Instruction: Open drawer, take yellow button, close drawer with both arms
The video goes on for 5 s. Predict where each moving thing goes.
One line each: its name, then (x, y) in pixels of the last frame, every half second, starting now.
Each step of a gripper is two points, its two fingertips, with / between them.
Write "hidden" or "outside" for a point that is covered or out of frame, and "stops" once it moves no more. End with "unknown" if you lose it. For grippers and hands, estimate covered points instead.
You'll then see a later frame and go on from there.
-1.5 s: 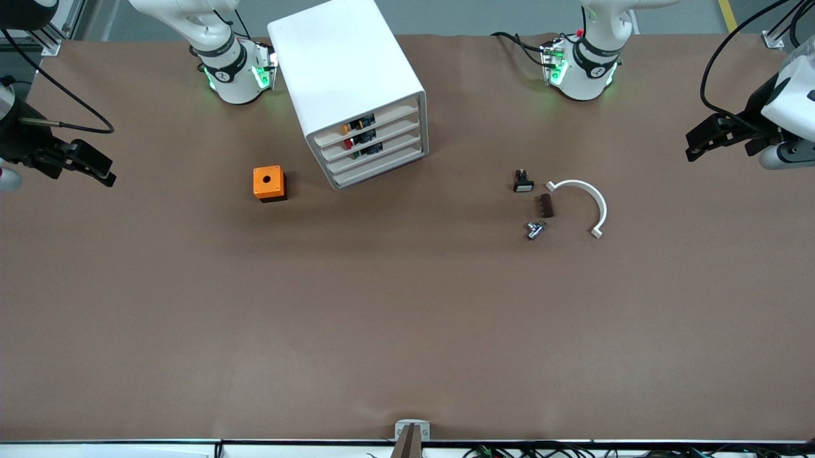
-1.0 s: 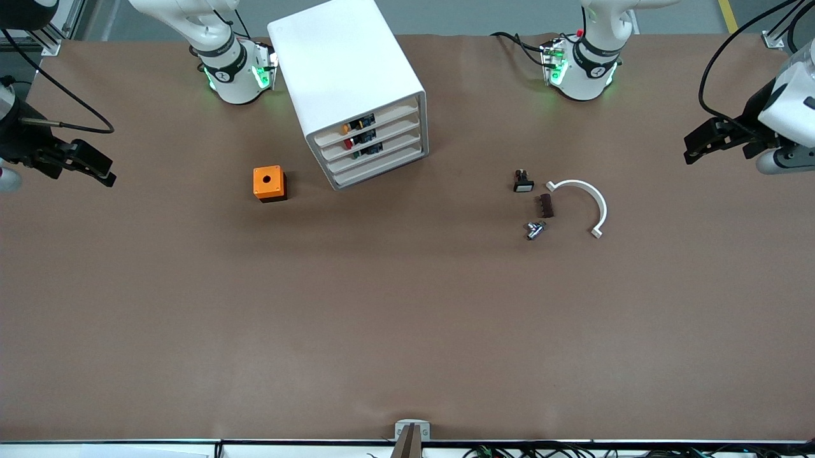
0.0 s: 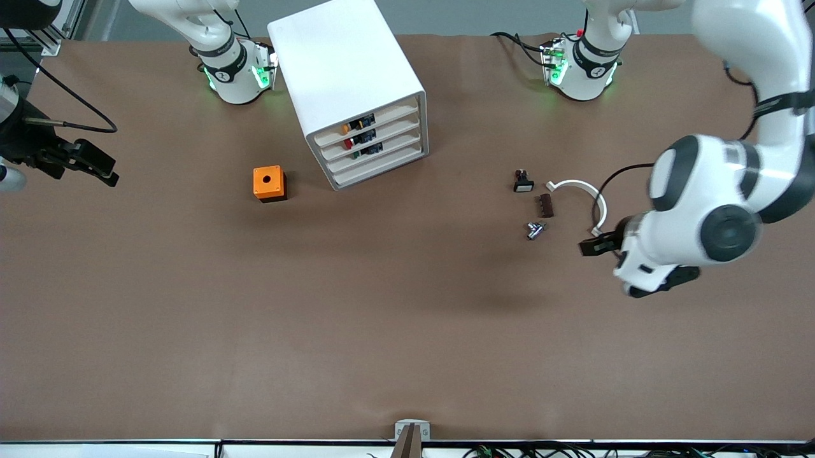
yellow push button: (358, 125) (358, 125) (358, 125) (358, 125) (358, 125) (358, 125) (358, 125) (366, 138) (381, 161) (377, 178) (376, 178)
white drawer: (350, 83) (350, 83) (350, 83) (350, 83) (350, 83) (350, 83) (350, 83) (358, 99) (371, 127) (376, 145) (376, 145)
robot's left gripper: (588, 243)/(627, 229) (511, 239)/(539, 213) (457, 216)/(467, 180) (426, 189)/(425, 158) (405, 155)/(398, 132) (391, 138)/(386, 120) (384, 124)/(381, 114) (386, 122)/(384, 118) (415, 168)/(415, 165) (431, 185)/(431, 172) (465, 212)/(465, 183)
robot's right gripper: (64, 175)/(114, 182) (66, 175)/(115, 182) (65, 175)/(115, 182) (65, 176)/(115, 183) (80, 187)/(128, 194) (143, 190)/(182, 207) (186, 190)/(215, 216) (211, 195)/(235, 225) (243, 192)/(264, 225) (305, 172)/(325, 206) (345, 161)/(365, 193)

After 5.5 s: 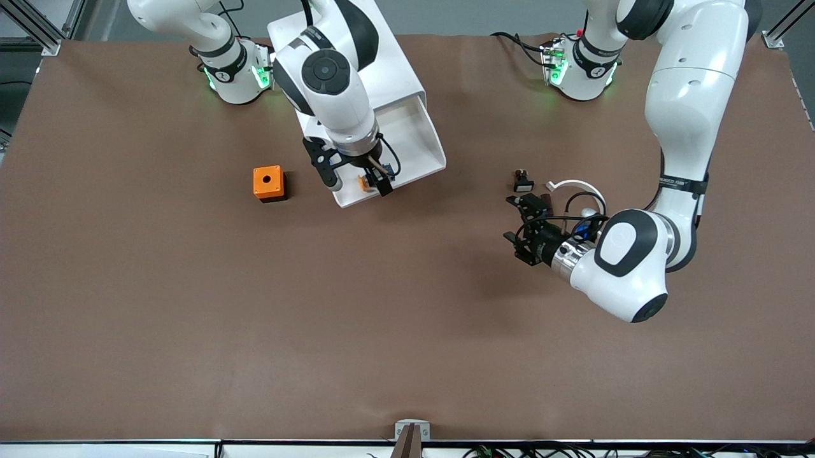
yellow push button: (376, 178) (376, 178) (370, 179) (340, 189) (253, 225) (189, 257) (175, 288) (175, 303) (180, 307) (185, 307) (187, 307)
white drawer: (376, 145) (376, 145) (376, 145) (376, 145) (376, 145) (375, 143) (372, 135) (361, 110) (350, 83) stops
robot's left gripper: (506, 231)/(509, 198) (521, 234)/(531, 199) (519, 235)/(539, 201) (501, 248)/(528, 221) (478, 243)/(513, 225) (432, 214)/(469, 203) (401, 186)/(437, 176) (381, 159)/(415, 148) (370, 140)/(403, 129) (375, 149)/(408, 137) (451, 232)/(485, 212)
robot's right gripper: (367, 161)/(384, 190) (371, 171)/(380, 188) (371, 174)/(379, 187) (339, 184)/(350, 197) (245, 225)/(260, 235) (175, 261)/(191, 266) (168, 290)/(183, 293) (166, 307)/(181, 309) (173, 309)/(188, 310) (172, 309)/(194, 310) (142, 313)/(177, 314)

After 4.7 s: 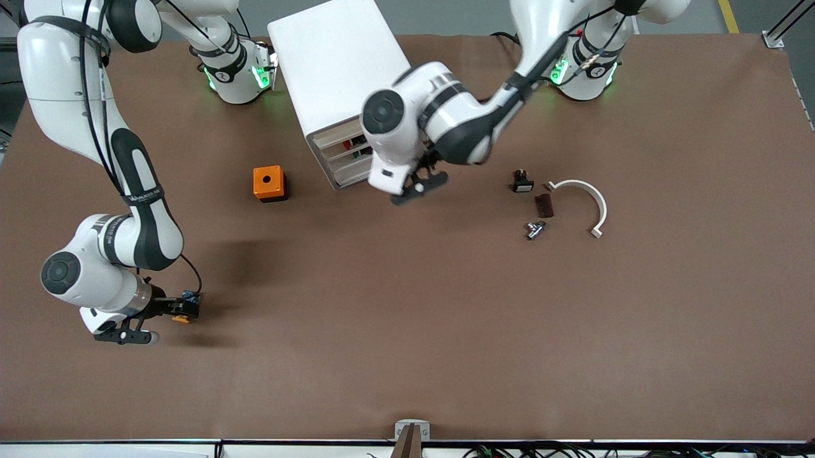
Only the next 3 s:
robot's left gripper: (399, 185)/(432, 169) (507, 261)/(542, 239) (602, 263)/(643, 244) (646, 224)/(698, 214) (654, 170)/(707, 162) (663, 162)/(716, 155) (665, 152)/(719, 146)
robot's right gripper: (160, 312)/(193, 315) (115, 297)/(154, 299) (54, 237)/(100, 238) (36, 171)/(85, 171) (36, 172)/(86, 173) (45, 172)/(96, 175) (45, 172)/(96, 175)

